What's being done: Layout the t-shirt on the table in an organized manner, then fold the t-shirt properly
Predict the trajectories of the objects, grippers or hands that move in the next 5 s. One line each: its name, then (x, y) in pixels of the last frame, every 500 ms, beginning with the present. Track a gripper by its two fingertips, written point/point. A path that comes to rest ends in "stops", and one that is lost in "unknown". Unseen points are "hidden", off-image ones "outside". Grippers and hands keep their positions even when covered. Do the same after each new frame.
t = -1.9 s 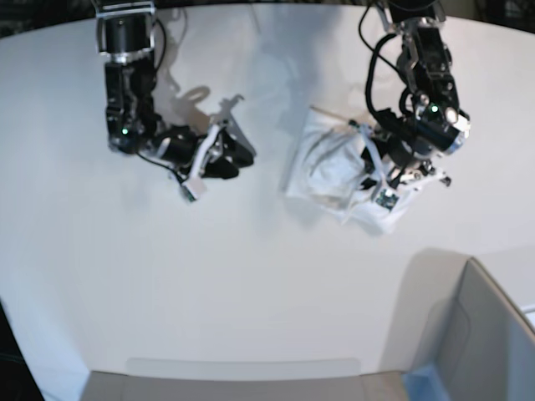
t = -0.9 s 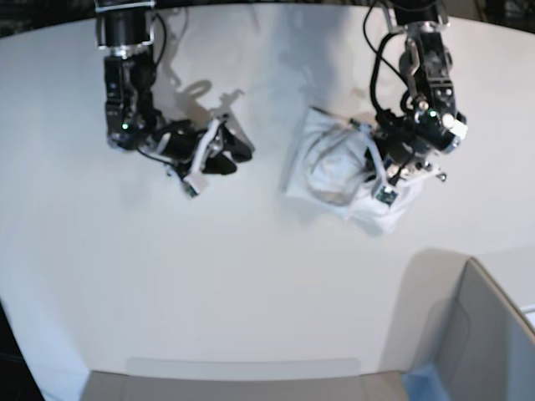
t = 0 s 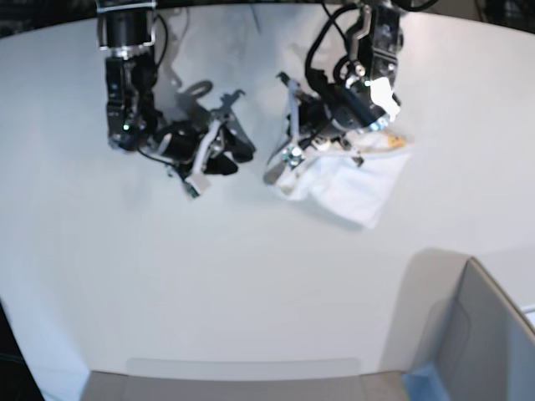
white t-shirt: (336, 160) (334, 160) (334, 160) (334, 160) (334, 160) (325, 156) (310, 153) (308, 160) (307, 164) stops
robot's left gripper: (292, 130)/(290, 129) (290, 130)/(286, 125) (321, 155)/(300, 141) (273, 168)/(254, 150) (373, 198)/(368, 196) (321, 118)/(319, 116) (276, 140)/(273, 138) (260, 194)/(258, 193) (369, 222)/(367, 222) (347, 201)/(345, 201) (369, 154)/(367, 153)
robot's right gripper: (242, 159)/(227, 168) (242, 159)/(227, 168) (241, 159)/(226, 168) (241, 159)/(227, 168) (242, 160)/(228, 168) (243, 162)/(228, 170) (242, 160)/(227, 171) (210, 178)/(193, 187) (270, 140)/(254, 157) (296, 150)/(295, 152) (263, 180)/(262, 181)

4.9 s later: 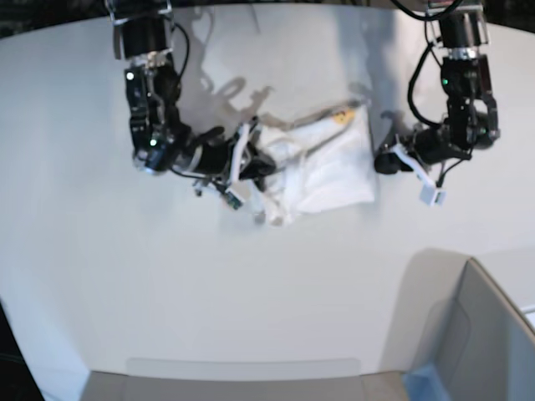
white t-shirt: (310, 165) (309, 170) (308, 176) (305, 176) (301, 174) (304, 174) (299, 172) (291, 169) (292, 168) (287, 173) (275, 187)
robot's left gripper: (370, 168)/(368, 168) (362, 116)/(360, 115) (386, 203)/(384, 202) (371, 187)/(368, 186) (361, 131)/(359, 130) (385, 135)/(383, 134) (358, 166)/(355, 165) (320, 119)/(318, 118) (322, 121)/(320, 120) (324, 149)/(322, 148) (336, 138)/(333, 137)
robot's right gripper: (267, 170)/(265, 171) (263, 215)/(261, 216) (250, 190)/(249, 190) (235, 146)/(234, 147) (250, 188)/(249, 188) (249, 200)/(249, 200) (249, 206)/(248, 207) (244, 225)/(233, 236) (278, 230)/(270, 245) (279, 188)/(271, 201) (251, 218)/(240, 228)

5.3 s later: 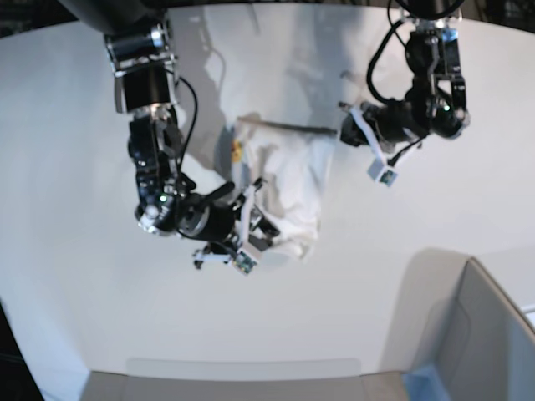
white t-shirt: (273, 187) (273, 187) (273, 190) (276, 187) (280, 183) (286, 184) (293, 186) (307, 188) (323, 190) (329, 190) (329, 190)
robot's left gripper: (341, 135)/(339, 134) (346, 182)/(345, 181) (316, 195)/(315, 195) (281, 181)/(280, 181) (286, 164)/(285, 164) (299, 155)/(298, 154) (308, 157)/(307, 156) (356, 182)/(355, 182) (386, 215)/(385, 215) (414, 182)/(414, 182) (430, 140)/(429, 140)
robot's right gripper: (268, 236)/(257, 247) (258, 197)/(258, 198) (245, 178)/(245, 178) (205, 199)/(204, 200) (216, 199)/(216, 199) (267, 208)/(266, 208) (277, 222)/(277, 223) (262, 203)/(262, 204) (209, 183)/(209, 183) (197, 163)/(197, 163) (183, 131)/(183, 131)

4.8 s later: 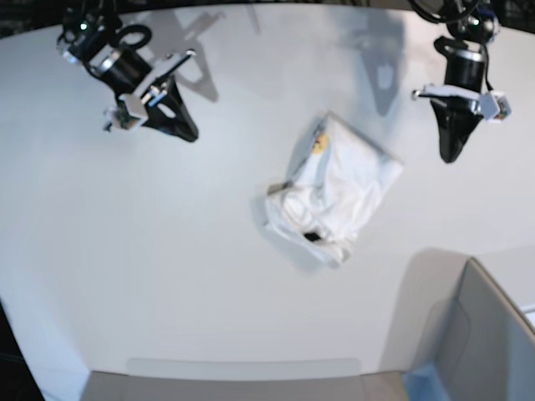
robot's left gripper: (434, 157)/(433, 157) (427, 120)/(426, 120) (433, 79)/(432, 79) (429, 60)/(429, 60) (425, 41)/(425, 41) (437, 21)/(437, 21) outside outside outside outside outside
robot's right gripper: (188, 142)/(188, 143) (180, 117)/(180, 117) (183, 73)/(183, 73) (153, 70)/(153, 70) (147, 71)/(147, 71) (154, 53)/(154, 53) (161, 16)/(161, 16) outside outside outside outside

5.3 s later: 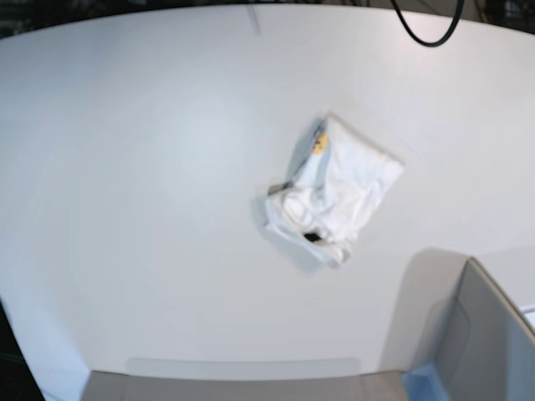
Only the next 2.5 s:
robot's right gripper: outside outside outside outside (123, 4)/(123, 4) (124, 9)/(124, 10)

